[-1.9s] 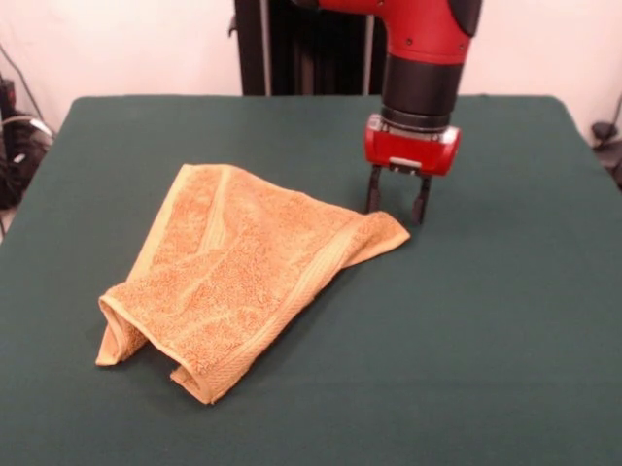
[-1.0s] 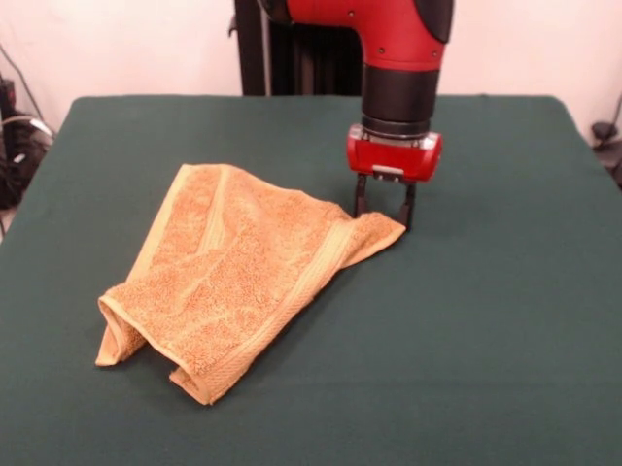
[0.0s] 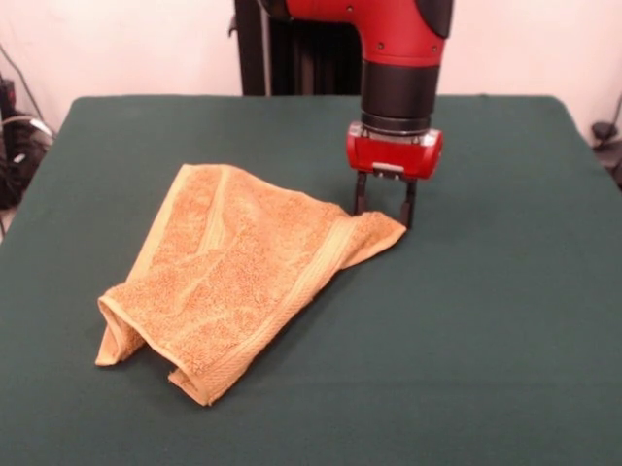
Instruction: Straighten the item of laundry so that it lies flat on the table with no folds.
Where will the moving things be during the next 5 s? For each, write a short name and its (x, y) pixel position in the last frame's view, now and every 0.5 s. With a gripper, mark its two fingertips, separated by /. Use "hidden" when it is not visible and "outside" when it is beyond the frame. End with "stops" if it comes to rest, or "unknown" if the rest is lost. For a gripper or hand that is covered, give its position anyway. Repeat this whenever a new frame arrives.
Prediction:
orange towel: (236, 271) (235, 272) (234, 272) (234, 272) (234, 273) (244, 270) (309, 253) (366, 225) (371, 228) stops
gripper: (402, 226)/(368, 220) (402, 225)/(368, 219) (402, 223)/(368, 217) (396, 223)/(373, 219) (383, 221)/(383, 221) (396, 209)/(396, 209) (472, 137)/(472, 137) (489, 83)/(489, 83) (500, 81)/(463, 81) (474, 74)/(437, 70) (388, 53)/(350, 45)

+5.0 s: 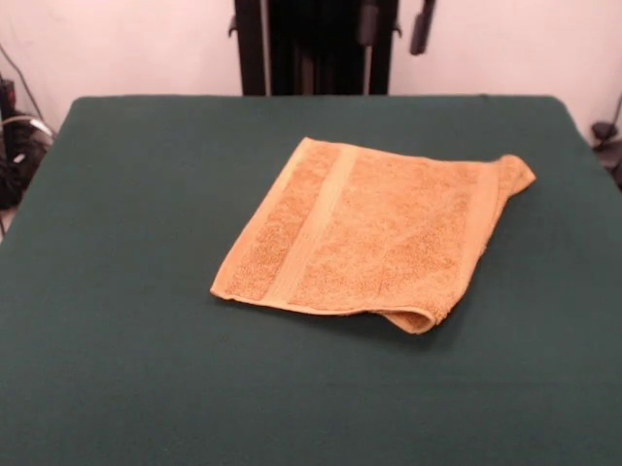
gripper: (404, 53)/(367, 45) (308, 86)/(270, 76) (264, 177)/(227, 165) (284, 234)/(247, 222) (299, 257)/(262, 246) (283, 289)/(247, 278) (268, 318)/(235, 308) (268, 324)/(235, 313) (293, 283)/(258, 274) (294, 221)/(257, 213) (287, 217)/(252, 209)

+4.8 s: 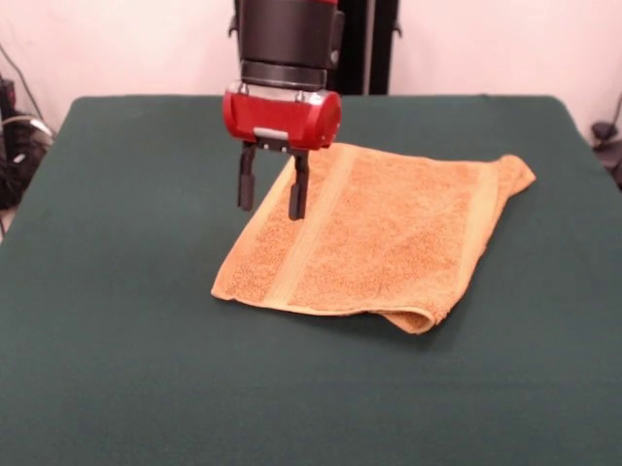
orange towel: (370, 230) (370, 230) (370, 230) (370, 231) (370, 232) (369, 234) (368, 235) (368, 235) (368, 237) (365, 244) (362, 251)
gripper: (292, 216)/(255, 208) (288, 220)/(253, 212) (300, 235)/(267, 227) (309, 253)/(278, 246) (307, 254)/(276, 248) (297, 257)/(273, 252) (278, 257)/(278, 257) (280, 258)/(278, 258) (307, 266)/(276, 262) (305, 283)/(274, 280) (274, 291)/(274, 291)

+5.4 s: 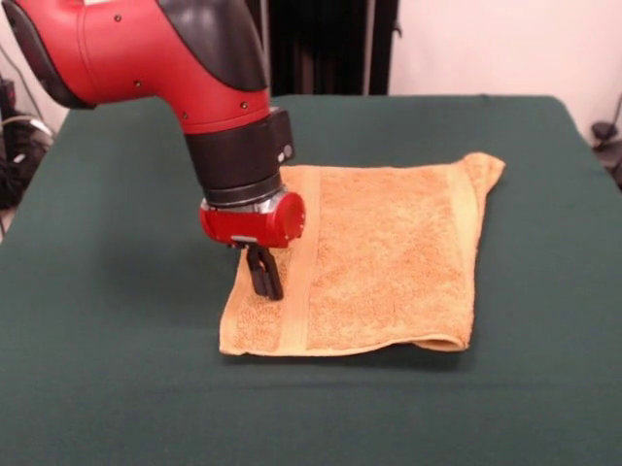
orange towel: (361, 255) (358, 273) (355, 299) (351, 317) (344, 327) (343, 329) (343, 329) (319, 333) (308, 335) stops
gripper: (274, 298)/(274, 298) (282, 327)/(275, 326) (326, 377)/(286, 371) (306, 400)/(271, 395) (263, 410)/(263, 410) (262, 412)/(262, 412) (261, 406)/(261, 406) (189, 379)/(189, 379) (73, 283)/(73, 283) (27, 189)/(27, 189) (86, 133)/(86, 133)

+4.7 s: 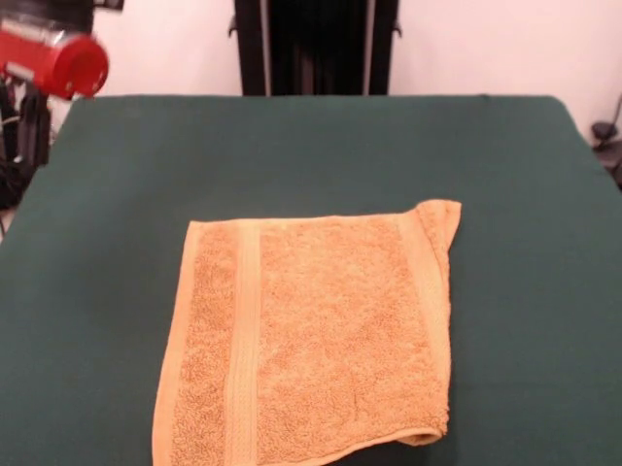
gripper: (41, 158)/(41, 158) (141, 140)/(141, 140) (211, 177)/(211, 177) (210, 223)/(210, 223) (233, 250)/(233, 250) (258, 262)/(258, 262) (260, 278)/(260, 278) (259, 286)/(259, 286) (227, 266)/(227, 266) (87, 149)/(87, 149) (27, 24)/(27, 24)

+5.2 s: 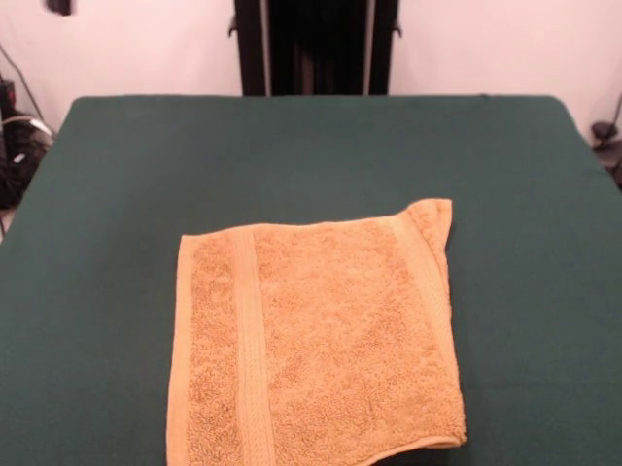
gripper: (68, 13)/(68, 13) (218, 28)/(218, 28) (237, 37)/(237, 37) (232, 62)/(232, 62) (274, 72)/(249, 65) (299, 76)/(265, 68) (320, 103)/(287, 96) (355, 133)/(323, 126) (420, 143)/(385, 138) (470, 159)/(432, 155) (404, 191)/(367, 185)

